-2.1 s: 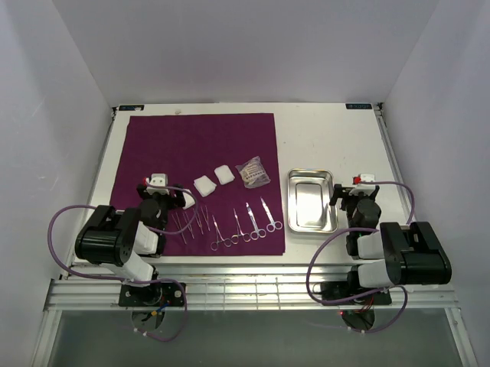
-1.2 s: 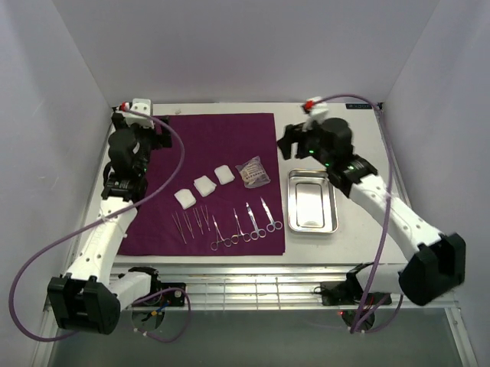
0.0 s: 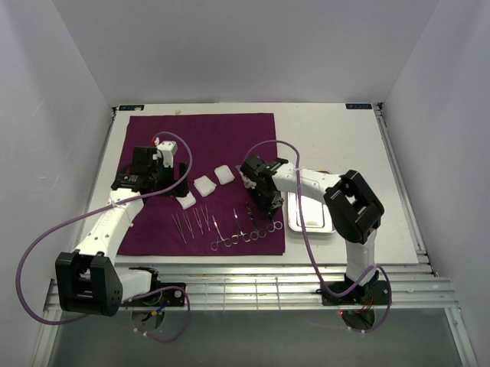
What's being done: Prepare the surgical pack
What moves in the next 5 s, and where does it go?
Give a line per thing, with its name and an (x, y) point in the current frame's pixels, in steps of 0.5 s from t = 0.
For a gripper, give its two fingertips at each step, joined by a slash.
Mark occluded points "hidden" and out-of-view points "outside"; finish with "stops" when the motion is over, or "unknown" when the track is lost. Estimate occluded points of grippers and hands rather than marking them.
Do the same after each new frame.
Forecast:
pointed steel scissors: (271, 216) (271, 216) (272, 216) (273, 214) (289, 198) (303, 189) (303, 211) stops
robot's left gripper: (164, 188)/(188, 191) (164, 189)/(188, 191) (164, 189)/(188, 191) (164, 189)/(188, 191) (164, 189)/(188, 191) (163, 189)/(188, 191) (163, 189)/(187, 191) (163, 190)/(187, 193) (151, 182)/(177, 186) (147, 187)/(172, 187) (147, 188)/(173, 188)
robot's right gripper: (264, 217)/(272, 213) (268, 219)/(271, 217) (269, 218)/(270, 217) (269, 216)/(270, 216) (261, 187)/(263, 187) (305, 196)/(307, 195) (304, 212)/(305, 212) (300, 213)/(307, 213) (279, 190)/(293, 187) (250, 217)/(259, 212) (249, 222)/(256, 216)

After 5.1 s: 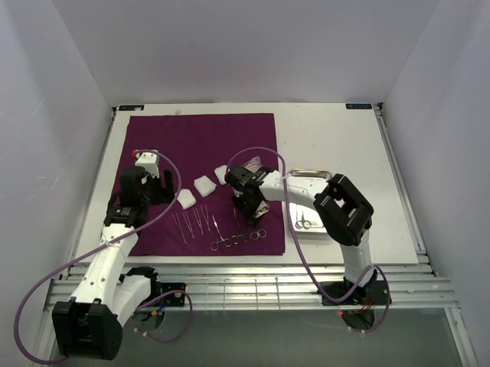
broad steel scissors: (256, 222) (258, 221) (266, 203) (274, 185) (293, 202) (298, 212) stops
robot's left gripper: (147, 189)/(173, 189) (147, 189)/(173, 189) (147, 189)/(172, 189) (147, 189)/(172, 189) (148, 189)/(174, 189) (149, 189)/(174, 189) (150, 189)/(175, 190) (152, 189)/(175, 183) (159, 205)/(178, 197) (144, 190)/(168, 188) (143, 188)/(168, 187)
robot's right gripper: (250, 223)/(256, 219) (254, 220)/(256, 219) (255, 219)/(257, 218) (254, 203)/(256, 202) (297, 196)/(299, 196) (297, 210)/(301, 210) (281, 186)/(291, 185) (235, 225)/(244, 220) (237, 227)/(245, 224) (232, 225)/(239, 222) (236, 227)/(240, 225)

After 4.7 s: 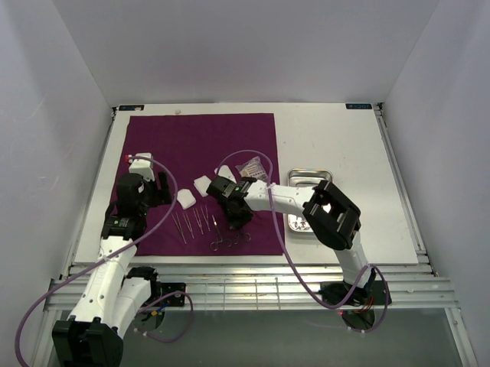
slim ring-handled forceps: (240, 228) (242, 229) (242, 228) (241, 226) (235, 212) (233, 206) (233, 206) (233, 207) (234, 207) (234, 209) (238, 210)
robot's right gripper: (234, 227)/(240, 224) (238, 226)/(239, 225) (237, 225)/(239, 225) (236, 223)/(237, 222) (244, 181)/(244, 181) (241, 183)/(247, 181) (226, 200)/(233, 194) (228, 208)/(233, 204) (231, 206)/(234, 204) (233, 206)/(234, 205) (235, 207)/(236, 207)

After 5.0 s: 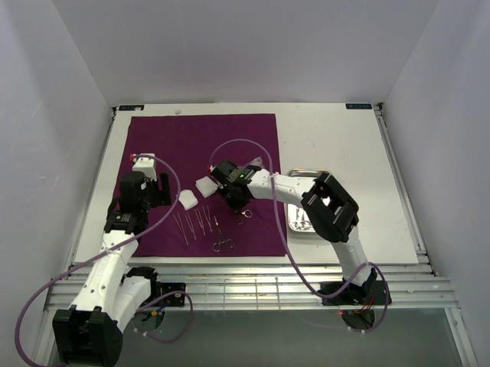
slim ring-handled forceps: (238, 210) (248, 191) (279, 193) (310, 207) (309, 205) (307, 205) (303, 204) stops
robot's left gripper: (142, 191)/(167, 190) (142, 191)/(167, 190) (163, 188)/(183, 199) (167, 198)/(185, 211) (167, 199)/(185, 211) (166, 200)/(184, 212) (166, 201)/(184, 213) (133, 198)/(159, 200) (121, 194)/(149, 192) stops
robot's right gripper: (235, 208)/(236, 207) (234, 202)/(235, 201) (293, 171)/(294, 171) (307, 202)/(308, 202) (314, 201)/(316, 201) (313, 201)/(313, 201) (314, 205)/(314, 205) (214, 213)/(224, 207) (210, 228)/(218, 224) (215, 234)/(221, 230) (219, 232)/(220, 231)

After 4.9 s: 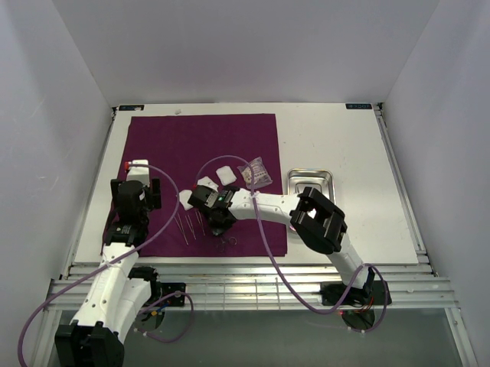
robot's right gripper: (219, 232)/(220, 231) (222, 232)/(223, 231) (224, 230)/(225, 230) (227, 233)/(231, 230) (226, 244)/(233, 240) (227, 246)/(236, 241) (227, 247)/(237, 242) (229, 245)/(234, 242) (230, 244)/(234, 242) (232, 237)/(237, 234) (243, 206)/(249, 205)

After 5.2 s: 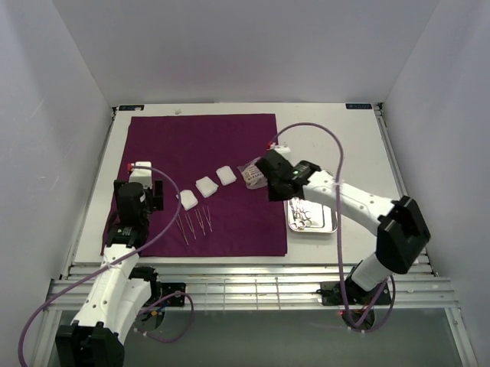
robot's right gripper: (273, 195)/(279, 194) (310, 212)/(311, 212) (304, 202)/(305, 202) (310, 191)/(319, 192) (311, 194)/(315, 194) (309, 207)/(313, 207) (306, 210)/(311, 210) (283, 170)/(294, 169) (203, 216)/(211, 212) (205, 218)/(211, 214) (206, 220)/(211, 217)

